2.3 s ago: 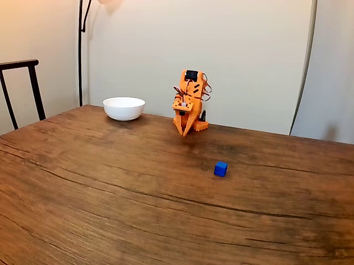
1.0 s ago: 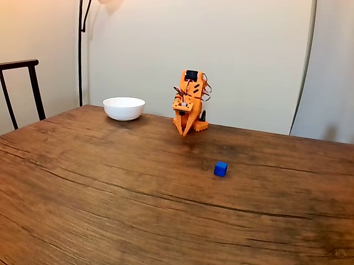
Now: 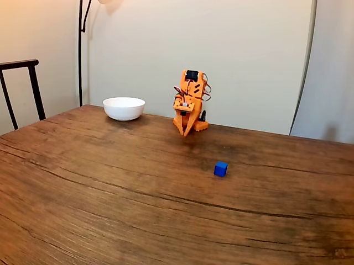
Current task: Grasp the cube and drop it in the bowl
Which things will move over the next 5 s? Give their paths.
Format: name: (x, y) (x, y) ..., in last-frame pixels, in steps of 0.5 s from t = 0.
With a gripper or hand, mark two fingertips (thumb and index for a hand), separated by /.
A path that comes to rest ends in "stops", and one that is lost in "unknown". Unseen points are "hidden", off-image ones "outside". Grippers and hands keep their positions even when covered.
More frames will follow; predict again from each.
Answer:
gripper: (184, 132)/(184, 132) (196, 121)/(196, 121) (200, 96)/(200, 96) (207, 89)/(207, 89) (219, 93)/(219, 93) (238, 118)/(238, 118) (233, 139)/(230, 138) (235, 161)/(227, 163) (239, 160)/(224, 165) (243, 173)/(231, 181) (245, 176)/(233, 184)

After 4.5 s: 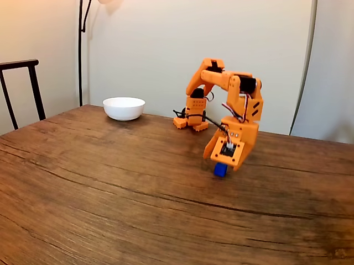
blue cube: (221, 169) (221, 169) (221, 169) (220, 169) (223, 170) (224, 170) (220, 164) (207, 147) (171, 112) (126, 74) (133, 71)
gripper: (243, 173)/(231, 181) (245, 176)/(233, 184) (240, 180)/(228, 189) (240, 181)/(233, 187) (238, 181)/(233, 185) (238, 181)/(234, 184) (239, 166)/(235, 168) (219, 154)/(211, 153) (171, 105)/(161, 104) (121, 70)/(118, 71) (125, 70)/(125, 71)

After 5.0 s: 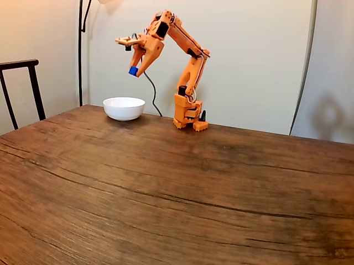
blue cube: (133, 71) (131, 78) (128, 86) (125, 98) hidden hidden hidden hidden hidden hidden hidden
human hand: outside outside (351, 113)/(347, 109) (346, 119)/(342, 113) (347, 118)/(343, 109) outside outside outside outside outside outside
gripper: (125, 70)/(125, 71) (121, 78)/(123, 79) (116, 79)/(120, 81) (112, 95)/(116, 97) (111, 97)/(123, 102) (109, 82)/(112, 84) (132, 71)/(132, 71) (154, 75)/(154, 75) (179, 76)/(179, 76) (188, 93)/(188, 93) (191, 106)/(191, 106)

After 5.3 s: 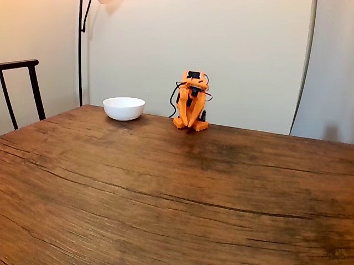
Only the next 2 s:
gripper: (190, 113)/(190, 113) (187, 129)/(187, 129) (186, 132)/(186, 132) stops

